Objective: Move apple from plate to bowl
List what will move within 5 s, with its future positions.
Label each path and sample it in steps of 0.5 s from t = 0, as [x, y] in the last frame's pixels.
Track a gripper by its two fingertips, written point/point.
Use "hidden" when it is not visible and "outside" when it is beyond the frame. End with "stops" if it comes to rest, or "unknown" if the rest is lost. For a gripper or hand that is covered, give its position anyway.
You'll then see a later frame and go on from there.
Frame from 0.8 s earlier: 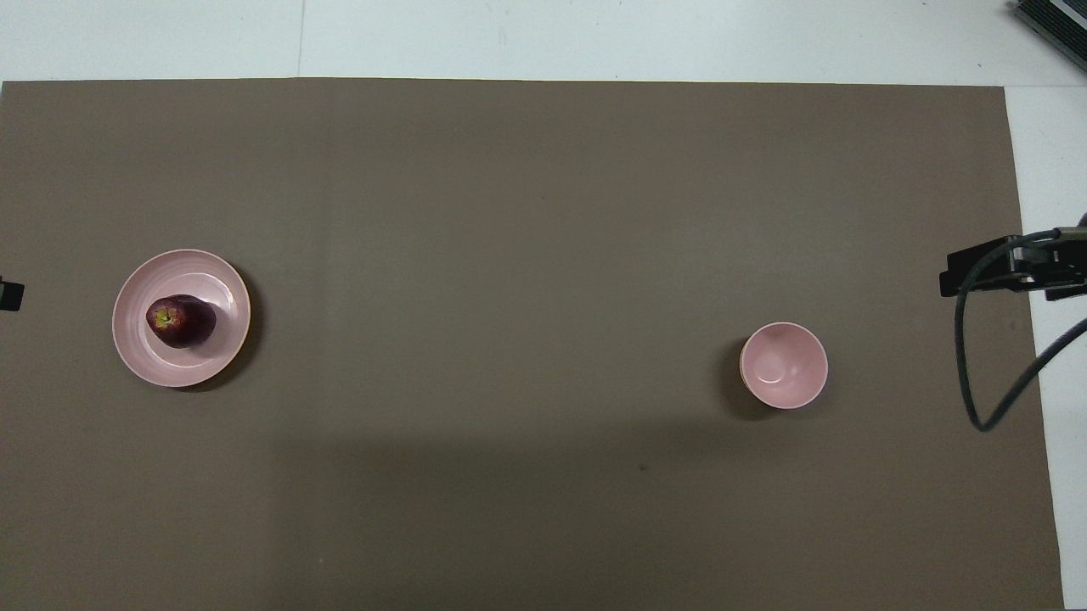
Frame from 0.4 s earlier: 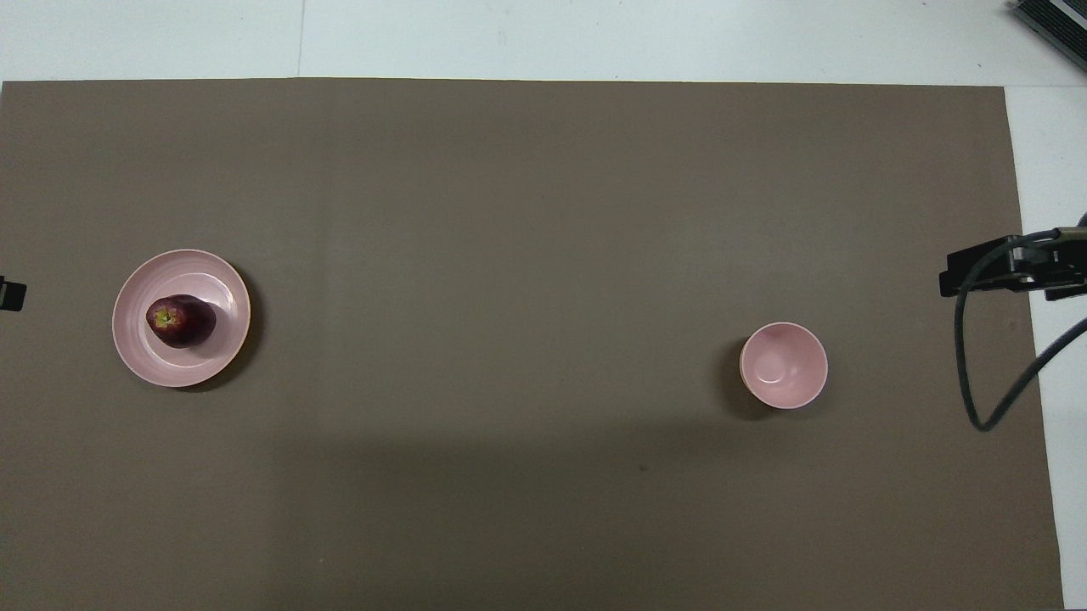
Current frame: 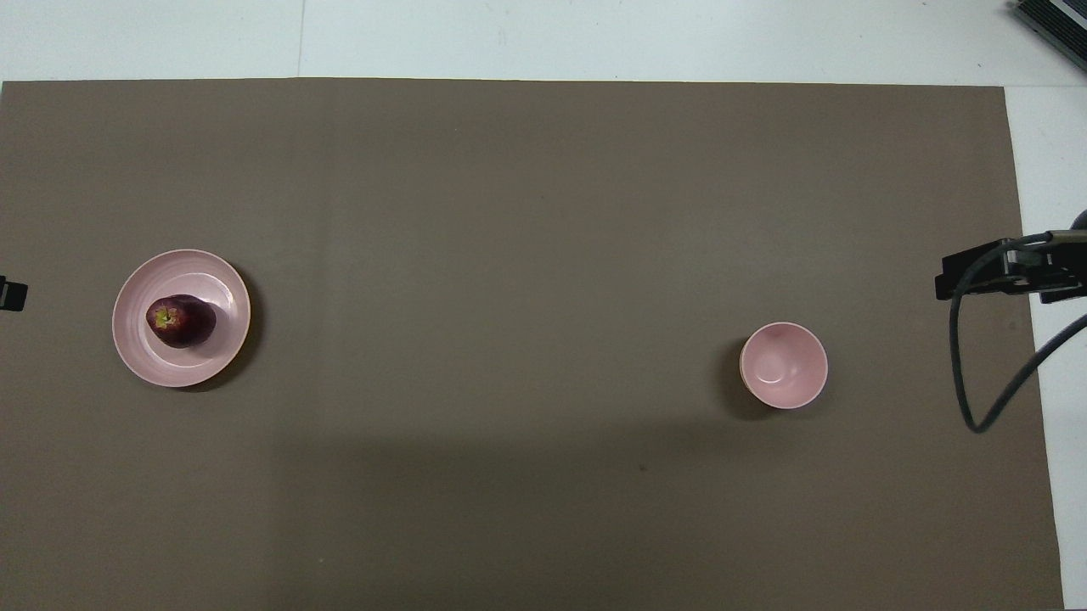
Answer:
dark red apple: [180, 321] [180, 321] [180, 321] [180, 321] [180, 321] [180, 321] [178, 326] [210, 324] [321, 312] [419, 306] [459, 312]
robot's left gripper: [10, 296]/outside [9, 295]/outside [10, 284]/outside [99, 267]/[11, 257] [155, 289]/[82, 281] [197, 300]/[134, 293] [199, 314]/[151, 309] [215, 314]/[172, 307] [349, 287]/[310, 290] [446, 274]/[412, 285] [479, 285]/[445, 296]
robot's right gripper: [1042, 291]/[944, 288] [1030, 295]/[934, 293] [1008, 297]/[913, 296] [957, 298]/[864, 297] [867, 305]/[781, 301] [793, 323]/[713, 316] [730, 340]/[655, 328] [670, 370]/[605, 336] [595, 379]/[547, 322] [534, 370]/[504, 304] [528, 355]/[505, 288]

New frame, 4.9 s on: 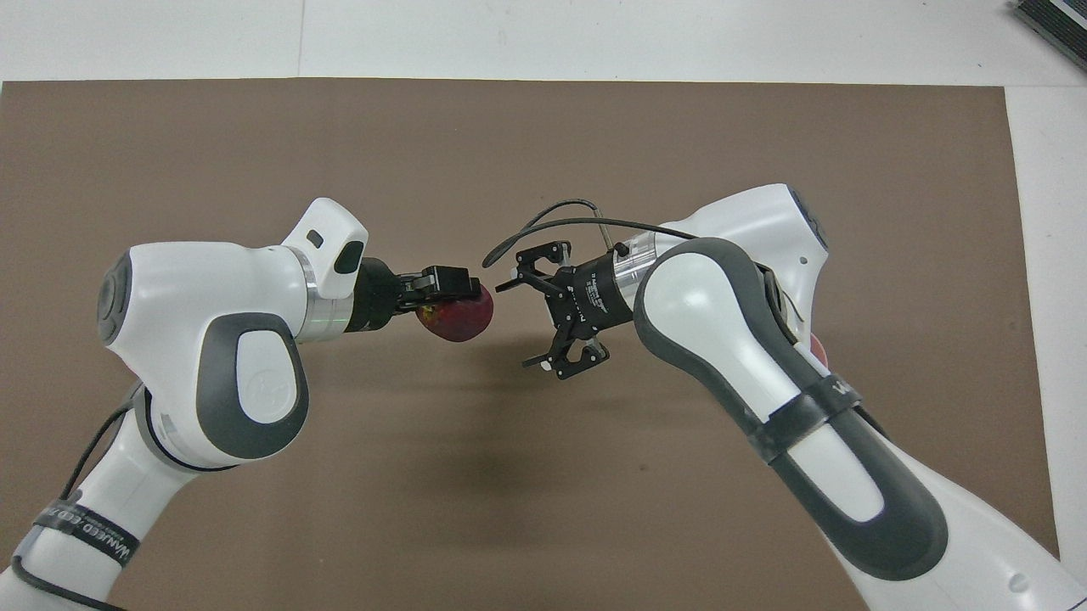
dark red apple: [455, 311] [479, 322] [492, 326] [494, 325] [524, 318] [566, 309] [607, 299] [687, 299] [764, 325] [781, 362] [786, 368]
robot's left gripper: [474, 283]/[440, 294] [504, 298]/[469, 308] [511, 299]/[476, 308] [514, 297]/[479, 306] [522, 297]/[484, 306] [505, 312]/[451, 323] [388, 304]/[324, 301] [281, 263]/[203, 252] [174, 249]/[80, 242] [122, 266]/[19, 261] [96, 290]/outside
robot's right gripper: [526, 359]/[502, 292] [525, 354]/[503, 286] [507, 362]/[485, 293] [500, 354]/[483, 298] [510, 352]/[492, 299] [565, 330]/[546, 278] [622, 316]/[591, 269] [702, 302]/[659, 270] [799, 313]/[751, 298] [804, 365]/[757, 356] [823, 347]/[758, 342]

